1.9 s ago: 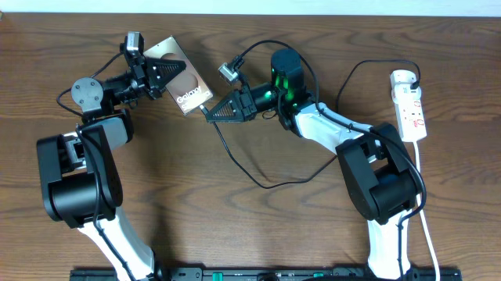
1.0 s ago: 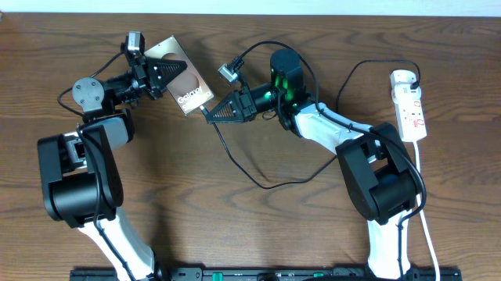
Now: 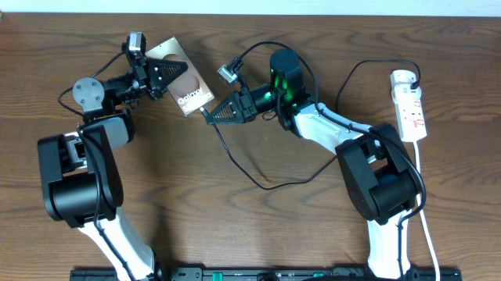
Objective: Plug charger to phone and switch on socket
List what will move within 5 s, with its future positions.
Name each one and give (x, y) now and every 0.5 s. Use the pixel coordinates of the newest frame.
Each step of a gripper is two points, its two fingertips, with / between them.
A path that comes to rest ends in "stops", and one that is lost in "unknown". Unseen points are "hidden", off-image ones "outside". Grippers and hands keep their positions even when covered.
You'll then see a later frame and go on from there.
Galaxy smartphone: (180, 76) (181, 76) (183, 76) (182, 73) (181, 70) (180, 68) (179, 63) (179, 61) (183, 60) (178, 63) (162, 60)
black charging cable: (312, 177) (312, 178) (312, 179) (312, 177) (312, 176) (312, 175) (311, 173) (310, 171) (309, 166) (308, 165) (305, 168)
robot's left gripper: (186, 66)/(186, 66) (188, 66)/(188, 66) (191, 67)/(191, 66) (190, 62)/(190, 62) (188, 59)/(188, 58) (187, 56)/(187, 56) (186, 52)/(186, 51) (185, 50)/(185, 50) (182, 44)/(182, 44) (189, 52)/(189, 52) (163, 48)/(163, 47)
robot's right gripper: (208, 119)/(208, 119) (208, 120)/(208, 120) (208, 120)/(208, 120) (207, 117)/(207, 117) (206, 114)/(206, 114) (205, 110)/(205, 110) (204, 106)/(204, 106) (204, 105)/(204, 105) (203, 97)/(203, 97) (203, 90)/(203, 90) (197, 103)/(197, 103)

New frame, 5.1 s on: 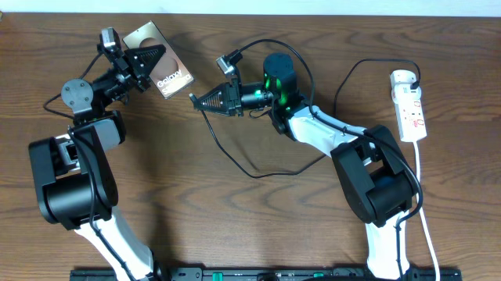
Galaxy smartphone: (158, 59) (168, 61) (171, 62) (172, 62) (172, 61) (172, 60) (171, 59) stops
robot's left gripper: (163, 47)/(163, 47) (175, 50)/(174, 49) (176, 50)/(176, 50) (176, 50)/(176, 50) (175, 48)/(175, 47) (177, 48)/(177, 48) (174, 44)/(174, 44) stops
robot's right gripper: (196, 105)/(196, 105) (196, 105)/(196, 105) (196, 105)/(196, 105) (198, 103)/(198, 103) (198, 100)/(198, 100) (200, 92)/(200, 92) (198, 99)/(198, 99) stops

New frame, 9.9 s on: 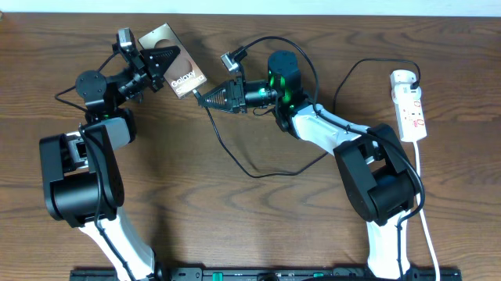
robot's right gripper: (200, 101)/(200, 101) (200, 100)/(200, 100) (200, 100)/(200, 100) (200, 100)/(200, 100) (200, 101)/(200, 101) (200, 100)/(200, 100) (200, 99)/(200, 99) (200, 97)/(200, 97) (200, 95)/(200, 95) (200, 92)/(200, 92) (200, 87)/(200, 87)

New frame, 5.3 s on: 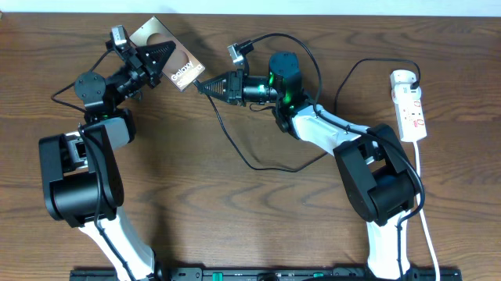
Galaxy smartphone: (167, 53) (164, 65) (161, 78) (164, 98) (169, 126) (174, 132) (175, 136) stops
black charging cable: (304, 166) (302, 167) (300, 168) (301, 176) (307, 185) (315, 188) stops
robot's left gripper: (174, 44)/(174, 44) (183, 49)/(183, 49) (169, 57)/(169, 56) (169, 90)/(169, 89) (174, 123)/(174, 122) (173, 128)/(177, 118) (167, 139)/(175, 125) (148, 136)/(161, 121) (145, 135)/(165, 119) stops
robot's right gripper: (200, 86)/(200, 86) (200, 79)/(202, 81) (197, 73)/(207, 84) (207, 83)/(220, 93) (217, 81)/(228, 89) (217, 83)/(227, 91) (217, 85)/(227, 92) (218, 87)/(227, 94) (273, 98)/(301, 111) (424, 77)/(461, 99) (415, 88)/(441, 104)

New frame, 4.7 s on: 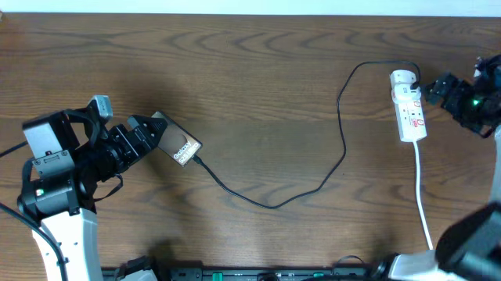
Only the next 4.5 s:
robot's right gripper: (423, 89)/(452, 109) (411, 90)/(437, 104) (400, 91)/(426, 104) (394, 91)/(421, 102) (393, 92)/(420, 102) (391, 93)/(418, 104) (388, 89)/(415, 99) stops

